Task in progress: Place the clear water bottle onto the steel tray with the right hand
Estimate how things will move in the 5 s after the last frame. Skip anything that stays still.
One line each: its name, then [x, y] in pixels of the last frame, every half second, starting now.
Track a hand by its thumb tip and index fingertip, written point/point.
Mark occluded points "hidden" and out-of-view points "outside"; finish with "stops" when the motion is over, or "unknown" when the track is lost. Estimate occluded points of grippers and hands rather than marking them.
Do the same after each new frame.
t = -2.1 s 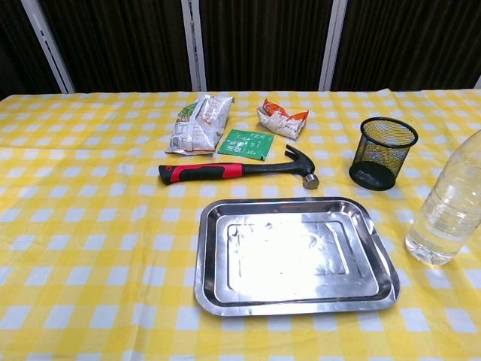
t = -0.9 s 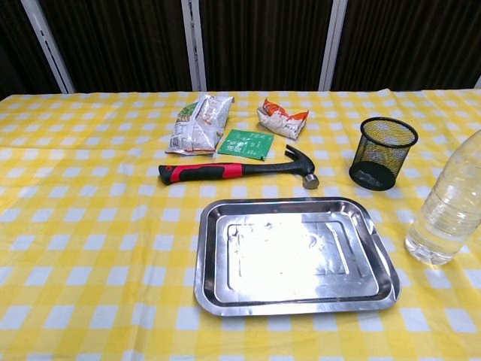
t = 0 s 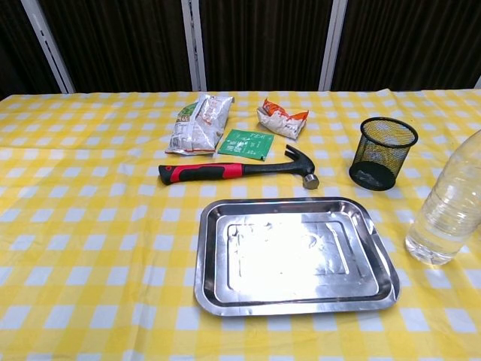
clear water bottle: [458, 197] [458, 197] [456, 196] [456, 183] [445, 146] [419, 114] [420, 81] [460, 15] [446, 90] [455, 48] [469, 34]
right robot hand: outside [476, 229]/[451, 168] [444, 227]/[420, 184] [423, 193]/[417, 180] [408, 160]/[403, 146] [370, 142]/[366, 129] [352, 140]/[349, 127] outside [402, 114]/[396, 105] outside outside

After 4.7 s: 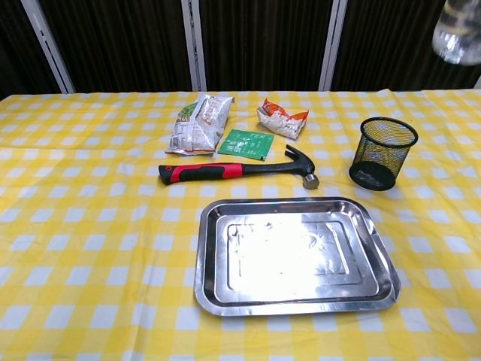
clear water bottle: [467, 11] [471, 49] [440, 79] [439, 92] hidden [460, 135] [338, 143] hidden hidden [407, 165] [322, 155]
right robot hand: outside [455, 59]/[443, 51] [401, 100]/[392, 89] [391, 126]/[384, 113] outside [431, 152]/[420, 139] [296, 175]/[294, 163] outside outside [380, 182]/[374, 167] [279, 190]/[280, 176]

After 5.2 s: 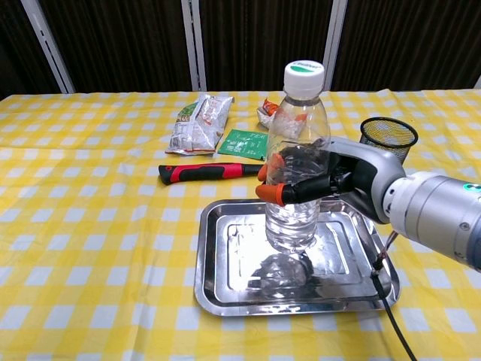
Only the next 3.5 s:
clear water bottle: [297, 159] [319, 163] [317, 190] [313, 200] stops
right robot hand: [257, 191]/[260, 177] [278, 190]/[280, 176] [278, 212]/[278, 196] [284, 228]/[274, 191] [310, 232]/[302, 169] [447, 218]/[410, 162] outside outside

